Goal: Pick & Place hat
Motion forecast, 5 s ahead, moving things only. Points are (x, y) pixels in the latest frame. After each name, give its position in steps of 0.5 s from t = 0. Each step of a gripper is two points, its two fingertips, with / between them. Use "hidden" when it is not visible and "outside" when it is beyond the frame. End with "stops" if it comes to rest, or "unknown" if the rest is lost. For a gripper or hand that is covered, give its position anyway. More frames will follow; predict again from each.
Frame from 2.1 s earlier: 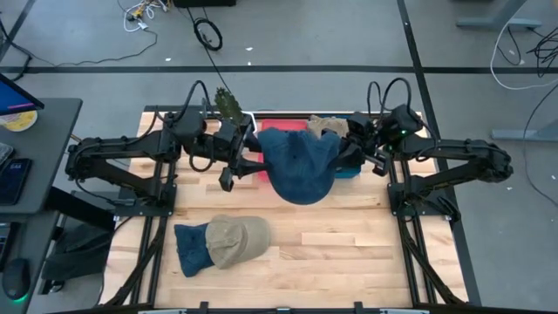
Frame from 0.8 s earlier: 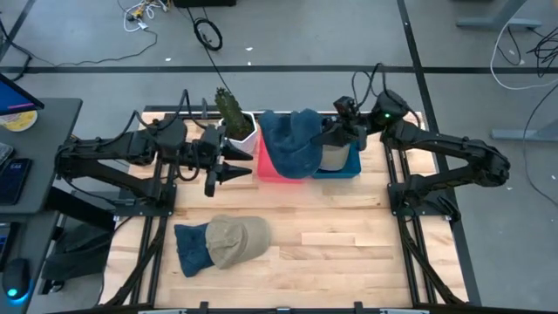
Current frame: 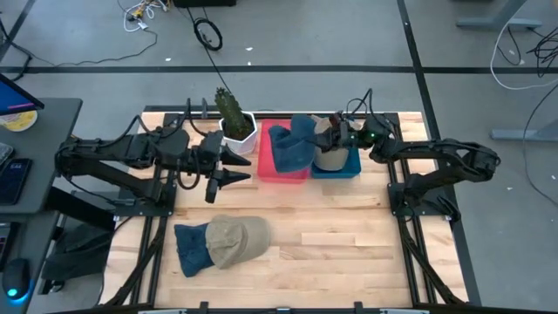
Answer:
dark blue baseball cap: (293, 144) (292, 139) (291, 135) (289, 130) (291, 128) (293, 126) (291, 122) (287, 126) (285, 139) (282, 144) (281, 147)
robot's left gripper: (251, 164)/(250, 176) (268, 171)/(267, 184) (279, 156)/(281, 168) (281, 146)/(284, 157) (282, 143)/(284, 150) (280, 142)/(280, 142) (276, 135)/(276, 135) (274, 134)/(274, 134) (274, 144)/(274, 144) (276, 149)/(276, 149) (280, 151)/(280, 152)
robot's right gripper: (305, 139)/(305, 139) (300, 136)/(300, 136) (303, 128)/(303, 128) (304, 125)/(304, 126) (304, 127)/(304, 127) (305, 127)/(304, 128) (314, 132)/(304, 141) (322, 151)/(312, 161) (330, 152)/(320, 159) stops

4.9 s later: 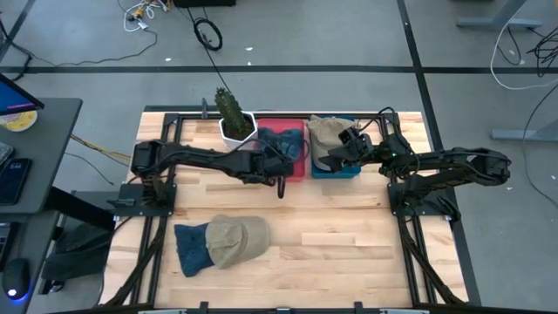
robot's left gripper: (279, 151)/(279, 151) (280, 149)/(280, 150) (284, 160)/(284, 163) (279, 152)/(285, 164) (275, 153)/(281, 161) (229, 192)/(236, 197) (211, 202)/(223, 207) (202, 221)/(217, 227) (209, 234)/(222, 238) (212, 234)/(216, 236) (222, 235)/(222, 235)
robot's right gripper: (328, 153)/(319, 159) (326, 154)/(318, 160) (324, 159)/(317, 165) (325, 160)/(317, 166) (328, 159)/(318, 164) (323, 164)/(316, 169) (322, 168)/(315, 172) (322, 174)/(315, 178) stops

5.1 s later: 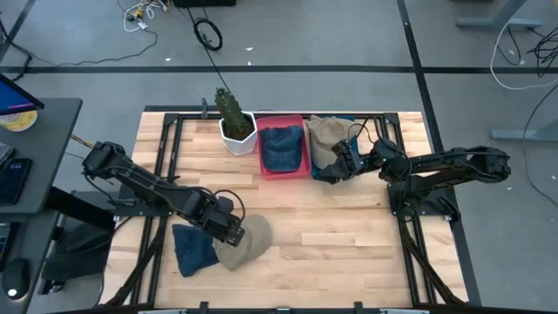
beige baseball cap: (242, 241) (245, 230) (259, 219) (267, 209) (274, 211) (281, 206) (286, 200) (286, 192) (285, 179) (284, 166) (284, 159)
robot's left gripper: (225, 235)/(225, 235) (240, 228)/(240, 228) (251, 216)/(251, 216) (260, 204)/(260, 204) (266, 202)/(266, 203) (270, 195)/(270, 195) (275, 189)/(275, 189) (271, 175)/(271, 175) (271, 163)/(271, 163) (273, 152)/(273, 152) (273, 141)/(273, 141)
robot's right gripper: (319, 173)/(313, 177) (322, 174)/(316, 180) (332, 166)/(322, 174) (333, 167)/(322, 173) (326, 173)/(317, 176) (328, 175)/(318, 178) (321, 174)/(311, 176) (317, 174)/(308, 176) (313, 170)/(304, 172) (311, 169)/(303, 170) (310, 165)/(303, 166)

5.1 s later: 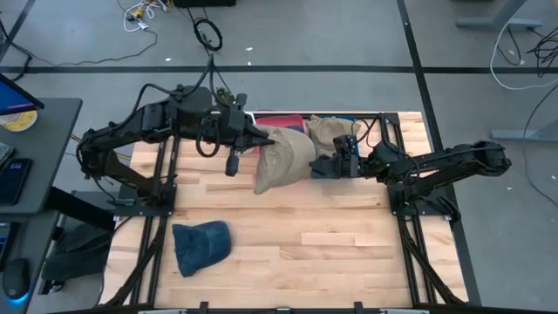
beige baseball cap: (284, 158) (286, 158) (289, 151) (314, 147) (334, 142) (336, 139) (338, 135) (338, 136) (335, 141) (332, 142) (330, 142)
robot's left gripper: (273, 141)/(273, 141) (278, 135)/(278, 137) (245, 97)/(249, 112) (218, 82)/(225, 96) (234, 89)/(240, 104) (234, 91)/(240, 106) (233, 95)/(239, 109) stops
robot's right gripper: (310, 165)/(303, 165) (307, 162)/(306, 162) (312, 157)/(312, 157) (332, 144)/(332, 144) (345, 157)/(345, 157) (344, 139)/(344, 139) (344, 139)/(344, 139) (342, 142)/(342, 142) (341, 150)/(342, 151) (334, 154)/(334, 154) (332, 154)/(332, 155)

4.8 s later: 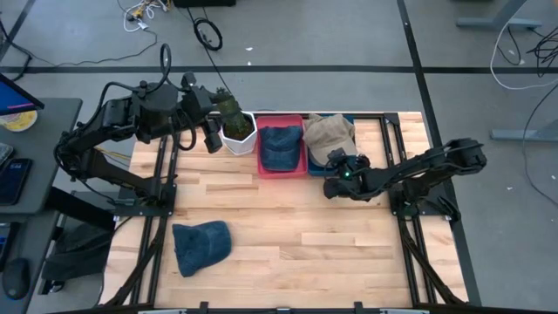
robot's left gripper: (232, 98)/(238, 113) (232, 99)/(238, 113) (232, 99)/(238, 113) (234, 101)/(240, 115) (236, 103)/(241, 117) (235, 104)/(241, 117) (235, 104)/(241, 117) (235, 101)/(242, 113) (251, 108)/(258, 120) (254, 112)/(261, 124) (254, 112)/(262, 124)
robot's right gripper: (333, 152)/(333, 152) (329, 158)/(331, 162) (321, 156)/(328, 168) (325, 163)/(333, 173) (333, 156)/(338, 163) (348, 155)/(348, 155) (360, 157)/(360, 157) (355, 166)/(355, 165) (353, 169)/(351, 156) (351, 167)/(348, 151) (350, 158)/(349, 155)

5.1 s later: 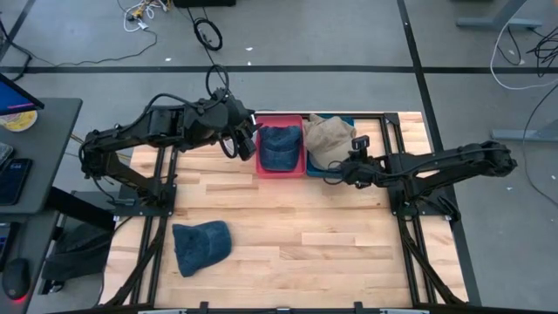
beige baseball cap: (330, 142) (330, 141) (331, 140) (329, 140) (327, 142) (327, 142) (329, 141) (329, 146) (329, 151) stops
blue plastic bin: (330, 146) (330, 146) (330, 146) (330, 146) (331, 146) (332, 145) (332, 145) (332, 150) (332, 155) stops
robot's left gripper: (254, 112)/(262, 124) (254, 112)/(262, 124) (254, 110)/(261, 122) (254, 110)/(261, 122) (254, 110)/(261, 122) (254, 110)/(261, 122) (254, 110)/(261, 122) (254, 110)/(261, 122) (248, 123)/(255, 134) (215, 178)/(223, 185) (206, 199)/(217, 203)
robot's right gripper: (350, 156)/(350, 155) (361, 127)/(361, 127) (351, 141)/(351, 141) (343, 148)/(343, 148) (340, 159)/(340, 158) (344, 166)/(344, 166) (341, 178)/(344, 170) (342, 180)/(344, 168) (343, 165)/(349, 156) (334, 170)/(335, 168) (317, 184)/(319, 178)

